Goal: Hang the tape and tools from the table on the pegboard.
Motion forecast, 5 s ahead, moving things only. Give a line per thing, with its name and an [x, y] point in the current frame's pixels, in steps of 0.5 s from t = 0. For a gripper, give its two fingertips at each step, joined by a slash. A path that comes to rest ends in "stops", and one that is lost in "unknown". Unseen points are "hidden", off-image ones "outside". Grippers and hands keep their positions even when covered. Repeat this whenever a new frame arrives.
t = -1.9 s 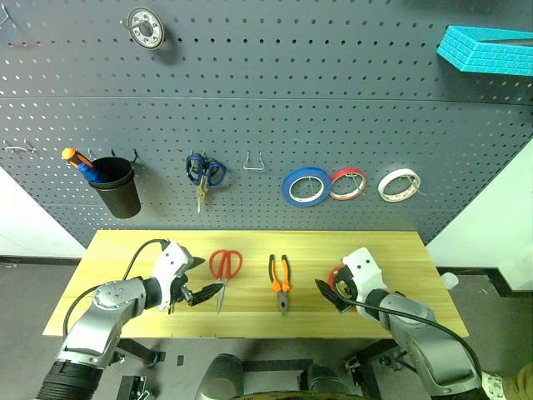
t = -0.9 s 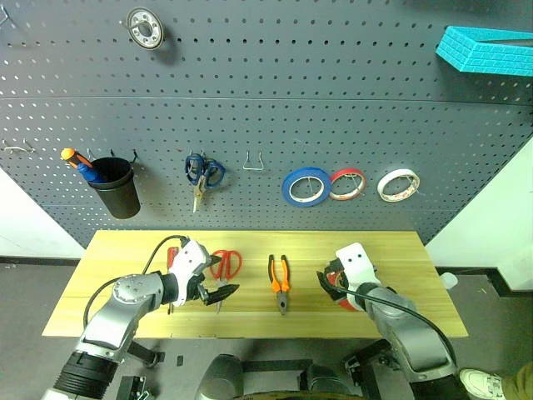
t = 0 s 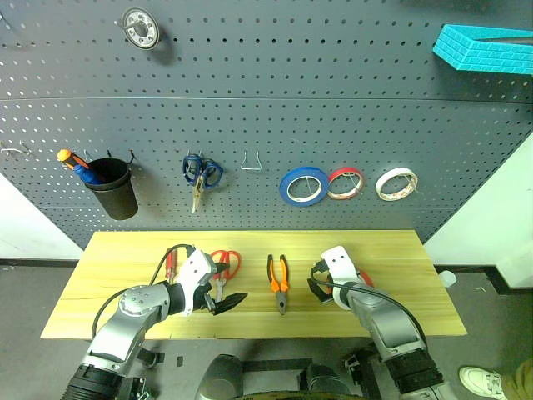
large red tape roll: [350, 288] [347, 286] [347, 284] [347, 282] [347, 280] [341, 278] [353, 272] [373, 257] [382, 219] [362, 180] [345, 175]
left gripper: [230, 265]/[248, 293] [231, 266]/[248, 295] [232, 269]/[248, 299] [232, 275]/[249, 306] [230, 278]/[247, 311] [230, 278]/[247, 310] [233, 274]/[251, 306] [237, 260]/[256, 293] [242, 245]/[262, 279] [242, 236]/[263, 270] [239, 238]/[261, 271]
right gripper: [307, 279]/[336, 265] [309, 285]/[339, 272] [309, 288]/[340, 275] [310, 288]/[340, 274] [310, 285]/[339, 273] [317, 281]/[329, 277] [329, 273]/[337, 271] [346, 261]/[355, 259] [351, 224]/[364, 223] [332, 188]/[346, 185] [317, 184]/[330, 181]

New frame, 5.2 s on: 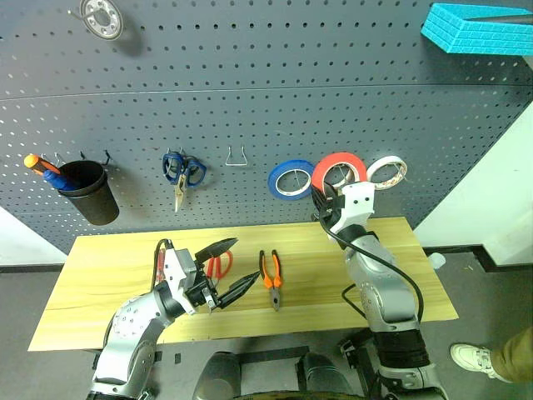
large red tape roll: [339, 176] [330, 169] [333, 172] [341, 180] [343, 180] [338, 180] [341, 175] [345, 171] [343, 161] [347, 155] [350, 152]
orange and black pliers: [272, 280] [274, 280] [275, 280] [275, 280] [275, 280] [274, 280] [274, 277] [273, 273] [270, 267] [270, 262] [270, 260]
red-handled scissors: [214, 273] [216, 273] [217, 273] [217, 273] [217, 273] [216, 273] [215, 270] [215, 267] [211, 260] [211, 256] [211, 254]
left gripper: [237, 239]/[260, 272] [237, 237]/[260, 270] [236, 236]/[260, 269] [236, 236]/[260, 269] [233, 237]/[257, 271] [222, 247]/[245, 278] [215, 265]/[239, 294] [209, 283]/[233, 309] [212, 290]/[236, 317] [213, 299]/[236, 328] [214, 301]/[239, 330]
right gripper: [312, 186]/[325, 182] [303, 179]/[316, 176] [301, 181]/[324, 174] [301, 187]/[340, 175] [301, 210]/[337, 198] [298, 240]/[330, 227] [281, 248]/[314, 237] [263, 257]/[298, 246] [258, 272]/[291, 257] [252, 276]/[287, 261] [249, 265]/[287, 250]

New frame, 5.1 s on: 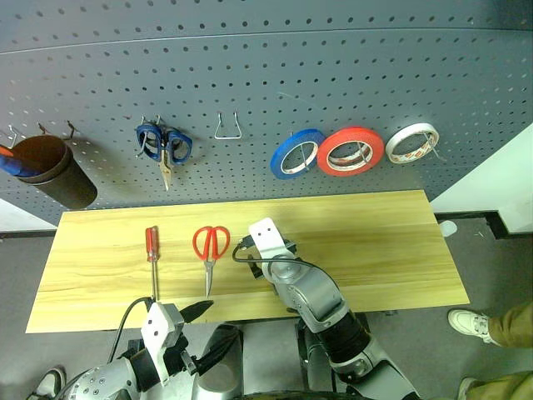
large red tape roll: [351, 151] [352, 149] [352, 148] [349, 146] [346, 145] [350, 143] [350, 146] [345, 154] [339, 162] stops
orange and black pliers: [270, 260] [270, 259] [270, 258] [267, 257] [264, 256] [255, 251] [256, 236] [258, 206] [252, 156] [235, 95] [228, 96]
left gripper: [214, 302]/[239, 330] [215, 304]/[240, 334] [218, 308]/[242, 340] [219, 308]/[244, 341] [221, 308]/[247, 341] [219, 294]/[245, 327] [206, 273]/[235, 301] [185, 249]/[219, 272] [169, 232]/[208, 254] [173, 233]/[211, 255] [174, 239]/[213, 261]
right gripper: [249, 262]/[287, 248] [252, 269]/[289, 254] [254, 271]/[288, 258] [258, 270]/[281, 261] [262, 268]/[273, 264] [255, 265]/[266, 261] [252, 250]/[267, 242] [250, 219]/[270, 208] [241, 174]/[266, 161] [223, 117]/[252, 104] [219, 116]/[246, 105]

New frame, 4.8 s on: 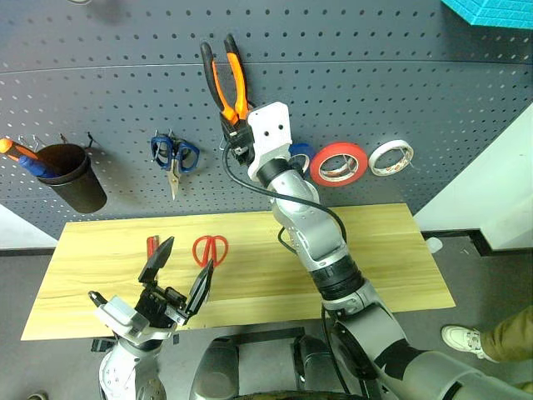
orange and black pliers: [231, 97] [225, 96] [201, 78] [197, 85] [198, 97] [202, 96] [205, 93] [201, 92] [202, 93] [227, 122] [225, 130]
right gripper: [221, 116]/[248, 105] [216, 115]/[242, 104] [193, 100]/[220, 88] [189, 106]/[216, 94] [191, 116]/[217, 105] [194, 114]/[221, 103] [197, 112]/[223, 102] [192, 110]/[220, 100] [193, 112]/[222, 102] [217, 138]/[242, 128] [207, 144]/[247, 128]

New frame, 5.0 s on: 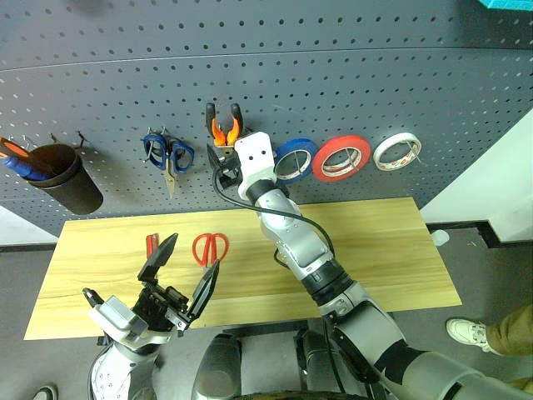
left gripper: [177, 233]/[219, 259] [176, 237]/[216, 263] [167, 234]/[207, 247] [182, 266]/[215, 274] [179, 262]/[223, 270] [169, 261]/[213, 266] [174, 264]/[217, 268] [178, 265]/[221, 268] [182, 266]/[223, 268] [204, 271]/[210, 272] [204, 268]/[210, 269]
right gripper: [207, 144]/[247, 128] [209, 170]/[247, 154] [240, 210]/[277, 194] [264, 217]/[298, 198] [253, 267]/[277, 230] stops

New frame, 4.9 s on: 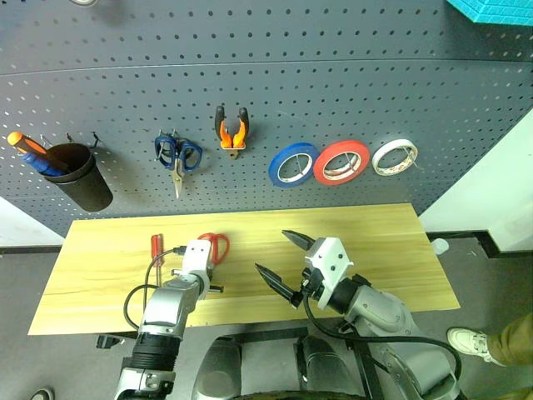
large red tape roll: [341, 162] [340, 162] [340, 162] [344, 164] [351, 167] [353, 168] [353, 168] [352, 168] [350, 168] [348, 168] [345, 165]
orange and black pliers: [232, 133] [232, 133] [232, 133] [237, 133] [246, 133] [247, 133] [247, 134] [247, 134] [246, 135] [244, 135] [238, 134]
red-handled scissors: [209, 260] [217, 243] [231, 223] [195, 192] [186, 183] [184, 173] [184, 167] [187, 166] [186, 167] stops
left gripper: [203, 271]/[209, 272] [208, 258]/[214, 259] [219, 230]/[224, 233] [179, 201]/[185, 203] [170, 193]/[176, 195] [171, 185]/[177, 186] [172, 179]/[178, 181] [167, 174]/[189, 179] [143, 195]/[181, 205] [123, 230]/[166, 235] [121, 241]/[165, 244]
right gripper: [255, 263]/[281, 231] [254, 262]/[281, 230] [252, 247]/[281, 211] [254, 242]/[282, 206] [253, 236]/[282, 200] [254, 235]/[284, 200] [255, 235]/[285, 200] [256, 234]/[287, 199] [256, 237]/[288, 202] [255, 242]/[285, 208] [258, 255]/[286, 219]

